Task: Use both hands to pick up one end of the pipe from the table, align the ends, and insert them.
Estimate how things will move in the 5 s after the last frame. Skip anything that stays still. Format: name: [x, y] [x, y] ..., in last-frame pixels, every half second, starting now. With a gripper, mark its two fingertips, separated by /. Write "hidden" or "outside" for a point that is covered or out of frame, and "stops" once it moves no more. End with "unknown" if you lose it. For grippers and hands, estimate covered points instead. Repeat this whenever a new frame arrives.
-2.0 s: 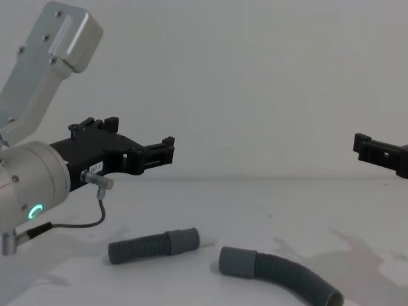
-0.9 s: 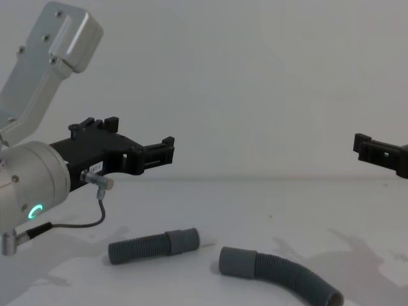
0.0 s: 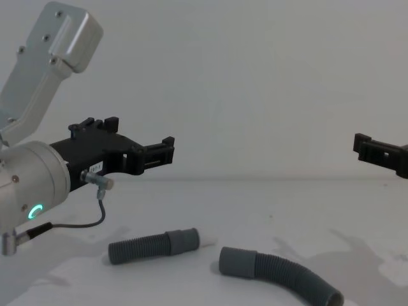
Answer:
robot's left gripper: [116, 121]/[170, 142] [122, 121]/[174, 142] [154, 123]/[201, 146] [160, 134]/[201, 162] [144, 150]/[182, 175] [151, 166]/[187, 189] [158, 183]/[190, 209] [163, 196]/[193, 226] [156, 203]/[186, 234] [145, 207]/[175, 237] [144, 222]/[174, 251]
robot's right gripper: [358, 141]/outside [355, 140]/outside [343, 145]/[392, 130] [343, 162]/[383, 141] [343, 170]/[379, 150] [335, 178]/[368, 157] [321, 191]/[350, 170] [308, 197]/[335, 175] [293, 200]/[320, 177] [287, 205]/[313, 182] [288, 212]/[314, 190]

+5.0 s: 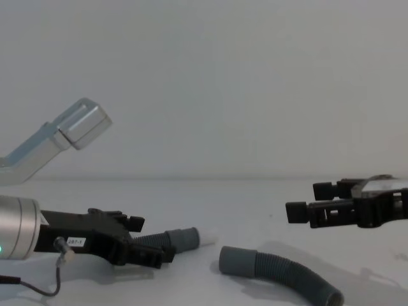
robot's left gripper: [144, 222]/[174, 251] [143, 229]/[173, 258] stops
robot's right gripper: [288, 212]/[314, 190] [289, 223]/[315, 201] [285, 237]/[311, 213] [277, 256]/[304, 228] [270, 265]/[299, 235] [263, 273]/[291, 241] [259, 286]/[287, 251] [257, 292]/[284, 256] [260, 285]/[277, 263] [267, 279]/[274, 269] [267, 279]/[274, 269]

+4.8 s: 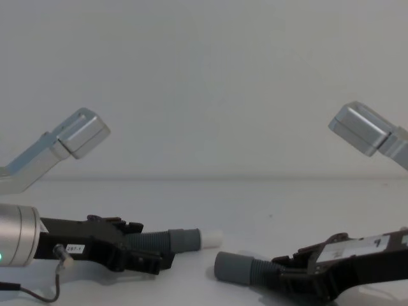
gray corrugated pipe with white connector: [164, 243] [164, 243] [164, 243] [164, 243] [165, 243] [165, 242] [164, 240] [163, 239] [162, 236] [160, 226] [158, 215]
curved gray corrugated pipe: [277, 279] [277, 279] [277, 279] [277, 279] [277, 279] [277, 279] [277, 279] [277, 279] [281, 276] [305, 261] [329, 247]
robot's left gripper: [142, 229]/[171, 259] [144, 231]/[171, 257] [145, 232]/[170, 256] [147, 233]/[168, 254] [148, 234]/[167, 253] [149, 236]/[165, 251] [150, 237]/[163, 250] [151, 238]/[161, 248] [151, 238]/[161, 248] [148, 228]/[157, 239] [144, 201]/[150, 216]
robot's right gripper: [267, 279]/[274, 269] [267, 279]/[274, 269] [267, 279]/[274, 269] [267, 279]/[274, 269] [267, 279]/[274, 269] [267, 279]/[274, 269] [267, 279]/[274, 269] [267, 279]/[274, 269] [267, 278]/[274, 269] [287, 267]/[294, 256] [329, 241]/[335, 229]

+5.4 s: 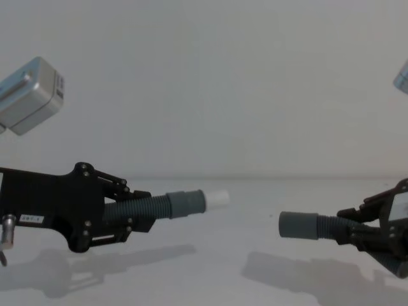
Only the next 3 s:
gray corrugated pipe with white connector: [157, 207] [163, 221] [167, 222] [170, 226] [173, 229] stops
curved gray corrugated pipe: [347, 235] [340, 219] [328, 218] [325, 224] [321, 230] [319, 233] [318, 234]
robot's left gripper: [150, 199]/[152, 218] [158, 211]/[158, 233] [164, 213]/[163, 235] [168, 215]/[167, 237] [170, 219]/[170, 242] stops
robot's right gripper: [335, 235]/[341, 222] [326, 219]/[331, 205] [313, 218]/[317, 204] [308, 228]/[311, 214] [306, 231]/[309, 217] [303, 235]/[306, 220] [302, 236]/[305, 221]

